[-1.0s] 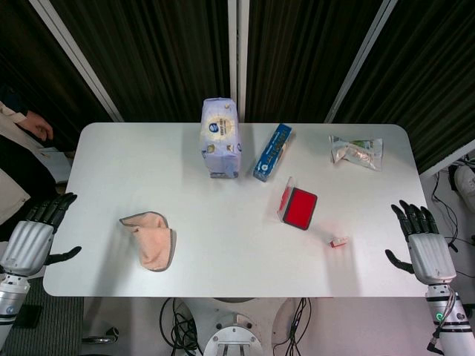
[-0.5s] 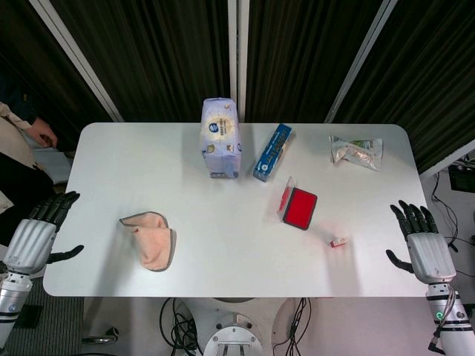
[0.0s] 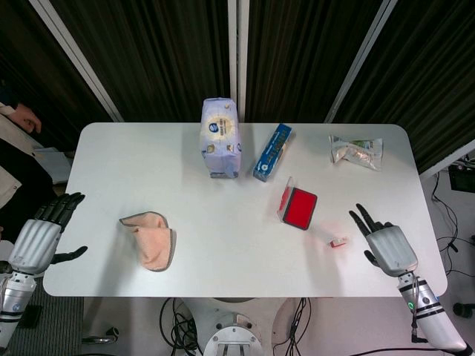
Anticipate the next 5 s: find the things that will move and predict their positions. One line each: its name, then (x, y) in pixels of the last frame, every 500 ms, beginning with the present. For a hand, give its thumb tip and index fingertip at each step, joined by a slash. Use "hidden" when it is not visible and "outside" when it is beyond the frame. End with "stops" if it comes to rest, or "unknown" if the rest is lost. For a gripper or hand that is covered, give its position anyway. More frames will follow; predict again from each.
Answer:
small red and white stamp: (338, 242) (338, 242) (338, 242) (338, 242) (338, 240) (338, 238) (331, 227) (310, 210) (301, 209) (301, 208) (305, 208)
left robot hand: (87, 248)/(85, 195) (83, 249)/(79, 197) (82, 250)/(79, 197) (82, 250)/(79, 197) (82, 249)/(79, 197) (81, 249)/(77, 196) (80, 248)/(76, 196) (80, 248)/(75, 196) stops
right robot hand: (365, 251)/(350, 211) (350, 252)/(333, 219) (340, 248)/(332, 229) (338, 245)/(333, 232) (338, 243)/(336, 235) (338, 241)/(336, 234) (332, 230)/(330, 223) (309, 214)/(306, 207) (301, 213)/(297, 205) (301, 211)/(297, 204) (305, 212)/(302, 204)
bystander's hand: (33, 129)/(39, 132) (29, 142)/(33, 146) (41, 162)/(45, 168) (34, 151)/(39, 156) (35, 150)/(40, 155) (35, 151)/(40, 156) (32, 150)/(37, 155) (29, 149)/(33, 154) (30, 149)/(34, 154) (34, 148)/(38, 153) (36, 146)/(40, 151)

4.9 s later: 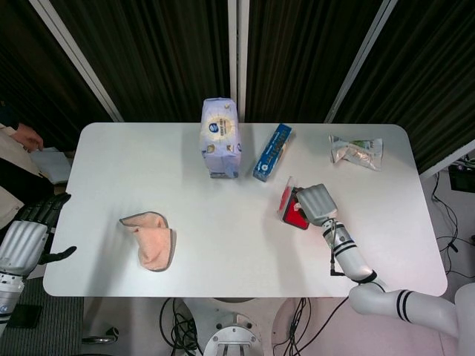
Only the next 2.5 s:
small red and white stamp: (301, 205) (322, 221) (333, 233) (332, 235) stops
right robot hand: (301, 208)/(297, 201) (323, 224)/(321, 217) (334, 237)/(332, 229) (332, 238)/(330, 231) (333, 239)/(328, 230) (334, 239)/(326, 226)

